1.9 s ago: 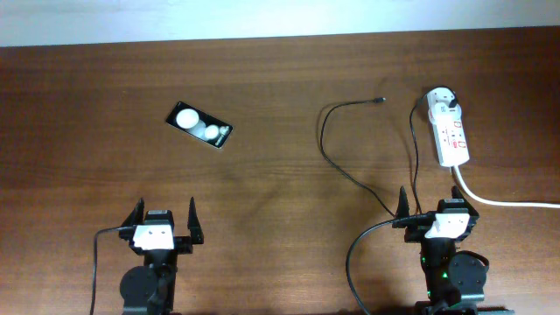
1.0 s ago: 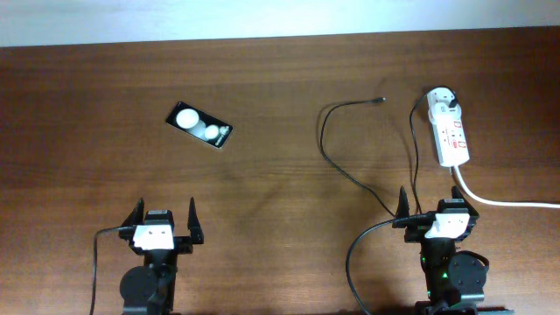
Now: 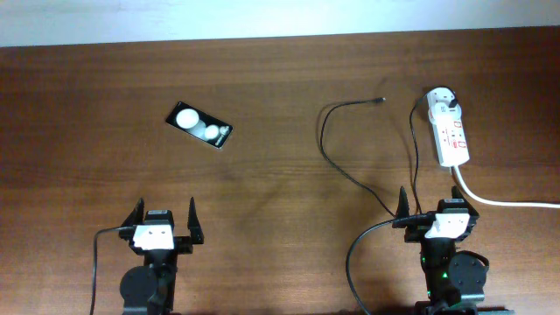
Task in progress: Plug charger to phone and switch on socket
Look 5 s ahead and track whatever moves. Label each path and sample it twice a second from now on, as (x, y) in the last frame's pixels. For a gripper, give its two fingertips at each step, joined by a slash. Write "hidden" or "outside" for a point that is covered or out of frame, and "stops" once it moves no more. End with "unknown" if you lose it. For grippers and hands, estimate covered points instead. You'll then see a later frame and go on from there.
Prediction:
robot's left gripper: (143, 201)/(191, 199) (141, 191)/(191, 192) (134, 173)/(185, 172) (200, 184)/(235, 176) (156, 171)/(193, 143) (152, 159)/(187, 130) (153, 147)/(188, 119) (151, 167)/(189, 139) (154, 148)/(192, 120) (151, 112)/(189, 84) (160, 105)/(195, 79)

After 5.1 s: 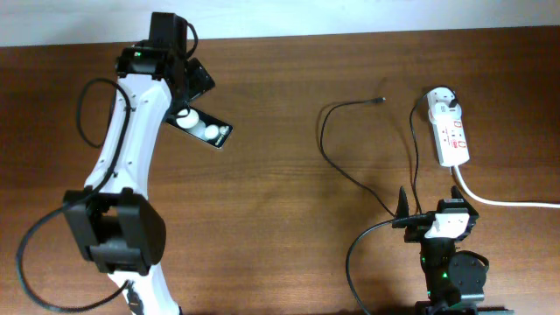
black smartphone: (200, 125) (200, 125) (200, 125) (200, 125) (200, 125) (199, 127) (199, 135) (213, 141) (246, 142) (257, 143) (257, 143)
robot's left gripper: (164, 111)/(199, 86) (171, 117)/(204, 94) (178, 122)/(204, 94) (170, 129)/(191, 96) (192, 140)/(217, 112) (191, 143)/(215, 117) (193, 144)/(211, 125) (189, 146)/(212, 132) (235, 138)/(258, 134) (244, 115)/(280, 121) (247, 131)/(282, 137)

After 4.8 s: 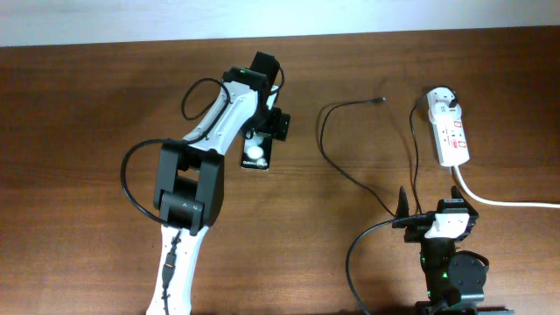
black smartphone: (257, 143) (257, 143) (257, 143) (257, 143) (256, 146) (255, 149) (255, 161) (256, 176) (256, 190) (268, 193) (276, 179)
robot's left gripper: (247, 130)/(282, 135) (244, 136)/(280, 142) (243, 137)/(279, 137) (244, 137)/(280, 139) (250, 138)/(278, 140) (245, 147)/(272, 149) (221, 127)/(255, 129) (174, 172)/(216, 174) (222, 197)/(253, 190) (261, 199)/(287, 191) (258, 183)/(276, 172)

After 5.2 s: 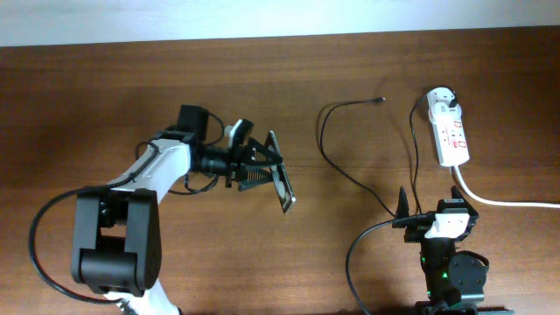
black smartphone: (280, 172) (249, 153) stops
robot's left gripper: (275, 177)/(282, 162) (247, 161)/(244, 137) stops
robot's right gripper: (403, 188)/(451, 187) (403, 188)/(451, 187) (402, 188)/(450, 187) (355, 218)/(373, 205) (357, 215)/(375, 203) (340, 176)/(365, 167) (281, 222)/(318, 200) (299, 187)/(335, 179) (258, 183)/(290, 165) (238, 170)/(264, 155) (244, 168)/(255, 161)

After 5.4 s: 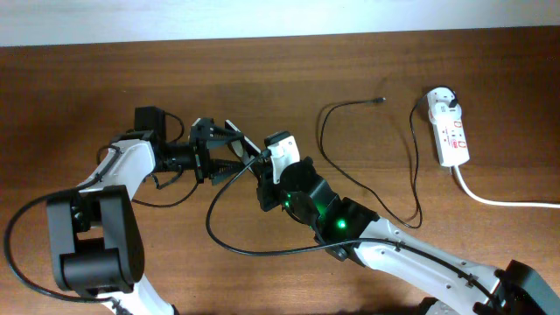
black smartphone: (248, 151) (265, 140) (272, 139) (280, 155) (278, 146) (271, 138) (267, 134) (263, 142) (254, 162) (254, 175) (260, 153)
robot's left gripper: (246, 163)/(243, 138) (239, 157)/(237, 131) (178, 206)/(203, 176) (230, 162)/(243, 132) (247, 166)/(247, 136) (254, 131)/(253, 116) (269, 132)/(269, 126) (265, 132)/(265, 127) (255, 131)/(255, 130) (251, 182)/(252, 181) (266, 125)/(266, 125)
robot's right gripper: (252, 164)/(256, 162) (270, 159)/(270, 159) (282, 148)/(282, 149) (277, 166)/(277, 166) (288, 152)/(288, 153) (269, 144)/(269, 144) (271, 141)/(271, 142) (268, 143)/(268, 143) (273, 157)/(277, 169) (323, 205)/(359, 228) (328, 204)/(364, 227)

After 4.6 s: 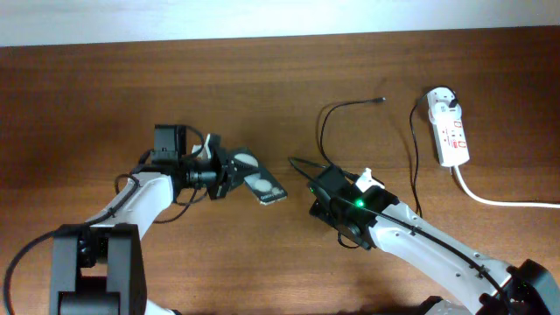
black smartphone: (256, 176) (261, 148) (263, 135) (263, 135) (263, 135) (263, 135) (263, 135) (263, 135) (263, 135) (263, 130) (262, 107)
black charger cable: (374, 161) (374, 161) (374, 161) (374, 161) (374, 161) (375, 163) (381, 171) (385, 179) (389, 179) (392, 182) (381, 191)
robot's left gripper: (255, 174)/(256, 173) (266, 129)/(266, 128) (266, 131)/(266, 130) (266, 131)/(266, 130) (266, 131)/(266, 130) (266, 131)/(266, 130) (266, 131)/(266, 130) (266, 131)/(266, 130) (266, 131)/(266, 130) (266, 129)/(266, 128) (264, 102)/(264, 101)
robot's right gripper: (324, 207)/(360, 229) (328, 204)/(364, 226) (323, 198)/(358, 220) (339, 169)/(378, 189) (363, 87)/(398, 108) (348, 94)/(369, 112) (324, 140)/(327, 140) (316, 138)/(342, 141) (325, 134)/(332, 135) (340, 141)/(340, 141) (286, 162)/(286, 161)

